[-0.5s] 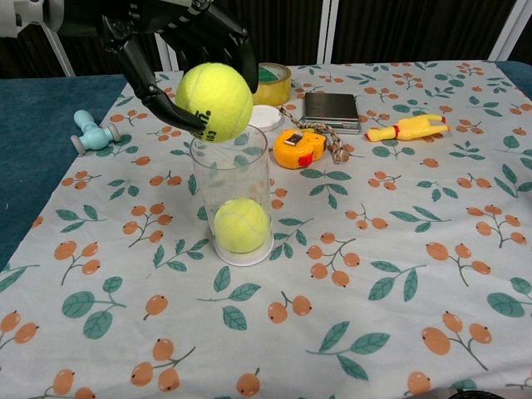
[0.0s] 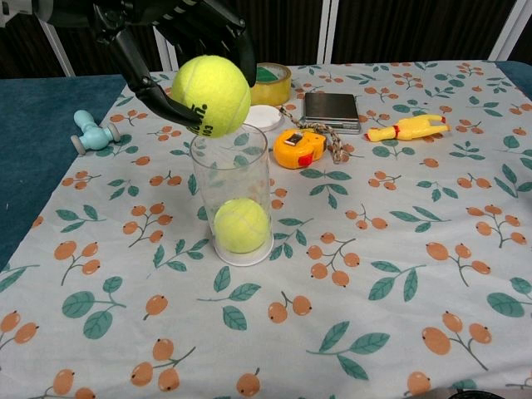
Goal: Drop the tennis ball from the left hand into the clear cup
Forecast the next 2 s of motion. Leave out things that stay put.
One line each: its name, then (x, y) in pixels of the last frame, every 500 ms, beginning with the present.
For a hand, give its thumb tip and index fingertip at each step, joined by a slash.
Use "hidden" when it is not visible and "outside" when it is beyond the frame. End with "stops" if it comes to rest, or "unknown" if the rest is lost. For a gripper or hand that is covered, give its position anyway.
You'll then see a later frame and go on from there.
yellow tennis ball with black logo: (211, 96) (214, 94) (220, 115) (237, 188) (236, 188)
black robot hand: (199, 122)/(251, 84) (201, 120)/(255, 81) (202, 124)/(262, 78) (184, 116)/(264, 38) (140, 71)/(195, 0)

